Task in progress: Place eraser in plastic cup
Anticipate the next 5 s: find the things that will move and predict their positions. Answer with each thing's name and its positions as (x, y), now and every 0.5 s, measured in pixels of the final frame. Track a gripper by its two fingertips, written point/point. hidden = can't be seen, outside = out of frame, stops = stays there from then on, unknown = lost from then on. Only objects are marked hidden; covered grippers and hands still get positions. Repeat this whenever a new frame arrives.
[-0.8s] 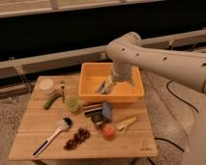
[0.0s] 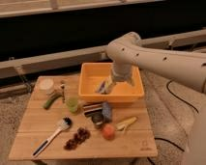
robot's right gripper: (107, 89)/(129, 84) (107, 89)/(129, 84) (107, 89)/(129, 84) (107, 89)/(129, 84) (103, 90)/(125, 82) (82, 105)/(100, 88) (78, 116)/(92, 97) (78, 123)/(89, 103) (77, 122)/(88, 103) (79, 117)/(90, 100) (79, 116)/(90, 100)

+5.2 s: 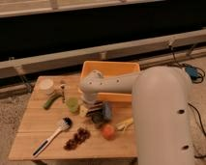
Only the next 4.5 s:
striped eraser: (95, 109) (95, 109) (95, 109) (93, 106) (91, 103) (87, 101) (80, 99) (74, 97) (71, 96) (72, 98)
blue sponge: (107, 112) (107, 112) (108, 112) (107, 112) (107, 113) (107, 114) (106, 115) stops
robot's right gripper: (81, 116)/(90, 100) (83, 117)/(91, 101) (84, 118)/(91, 104) (87, 112)/(89, 108) (87, 103)/(87, 102) (83, 99)/(84, 98) (74, 96)/(75, 95) (68, 94)/(68, 93) (66, 97)/(68, 93) (65, 105)/(71, 90)

